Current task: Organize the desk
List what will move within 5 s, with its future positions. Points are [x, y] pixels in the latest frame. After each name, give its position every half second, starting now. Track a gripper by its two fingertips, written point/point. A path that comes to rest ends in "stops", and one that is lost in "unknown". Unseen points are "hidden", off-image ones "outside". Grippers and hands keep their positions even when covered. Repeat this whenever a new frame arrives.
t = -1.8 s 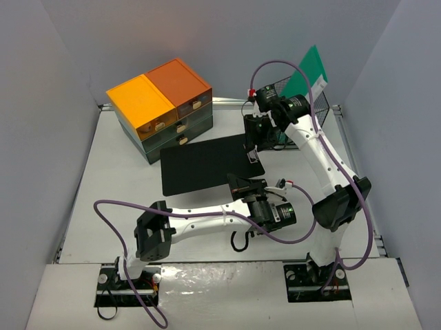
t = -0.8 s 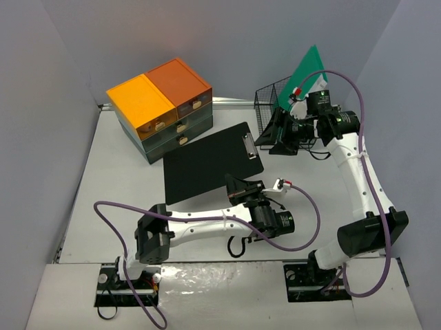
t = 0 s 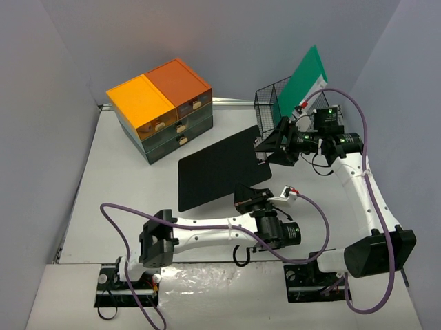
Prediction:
black clipboard: [223, 168] [225, 169] [228, 170] [230, 171] [232, 156] [243, 132] [260, 111] [276, 99] [290, 90] [292, 90] [288, 94]
robot's left gripper: [237, 182]/[237, 182] [242, 187]/[242, 187] [242, 187]/[242, 187] [243, 186]/[243, 186] [238, 181]/[247, 189] [241, 185]/[254, 197] [239, 193]/[259, 208] [160, 145]/[197, 147] [147, 143]/[184, 144] stops
robot's right gripper: [256, 150]/[264, 158] [256, 149]/[259, 153] [256, 151]/[257, 153] [257, 159]/[257, 159] [257, 147]/[257, 148] [262, 124]/[263, 124] [277, 103]/[278, 103] [288, 95]/[288, 96] [300, 87]/[301, 87] [302, 81]/[303, 82] [295, 91]/[296, 91]

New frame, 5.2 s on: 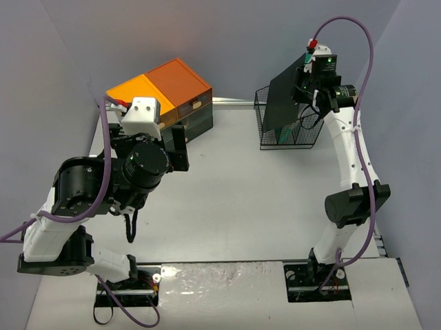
black clipboard: [285, 95] [283, 99] [280, 101] stops
robot's left gripper: [145, 141]/[183, 143] [144, 140]/[181, 142] [143, 140]/[181, 142] [143, 140]/[180, 143] [145, 141]/[182, 144] [146, 141]/[183, 146] [146, 143]/[183, 149] [146, 147]/[182, 155] [146, 147]/[181, 154] [140, 146]/[177, 152] [138, 146]/[174, 152]
robot's right gripper: [292, 93]/[293, 93] [288, 99]/[289, 99] [284, 102]/[284, 102] [285, 101]/[286, 101] [278, 105]/[290, 106] [276, 99]/[292, 100] [283, 99]/[300, 103] [274, 130]/[289, 135] [268, 130]/[280, 136] [261, 128]/[272, 134] [262, 130]/[272, 136]

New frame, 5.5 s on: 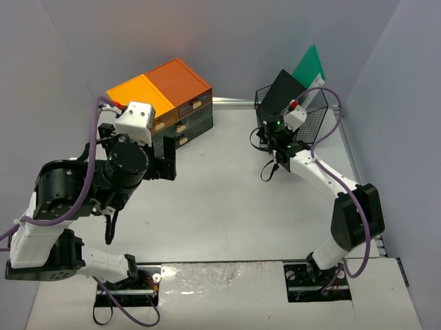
black clipboard: [280, 104] [280, 103] [280, 102] [280, 103] [280, 103] [281, 101] [282, 98] [283, 96] [287, 95] [281, 94] [278, 96]
robot's left gripper: [138, 146]/[174, 152] [136, 146]/[172, 153] [136, 146]/[172, 153] [138, 148]/[174, 155] [138, 148]/[174, 156] [138, 148]/[174, 156] [139, 149]/[174, 158] [151, 152]/[185, 163] [184, 149]/[213, 165] [189, 147]/[218, 163] [189, 147]/[218, 163]
robot's right gripper: [265, 129]/[274, 135] [264, 132]/[271, 138] [263, 139]/[265, 141] [266, 139]/[266, 139] [264, 135]/[273, 140] [271, 131]/[273, 132] [273, 130]/[273, 130] [284, 106]/[284, 106] [295, 100]/[295, 100] [285, 95]/[285, 95] [282, 94]/[283, 95]

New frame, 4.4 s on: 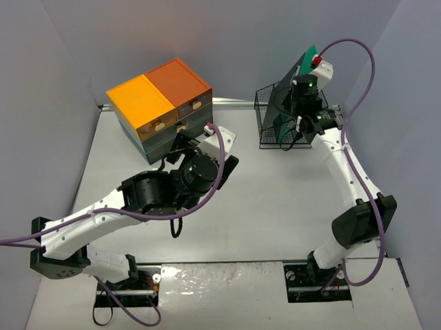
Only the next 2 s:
robot's right gripper: [290, 95]/[290, 95] [283, 96]/[283, 96] [275, 93]/[288, 97] [278, 88]/[295, 93] [282, 95]/[300, 103]

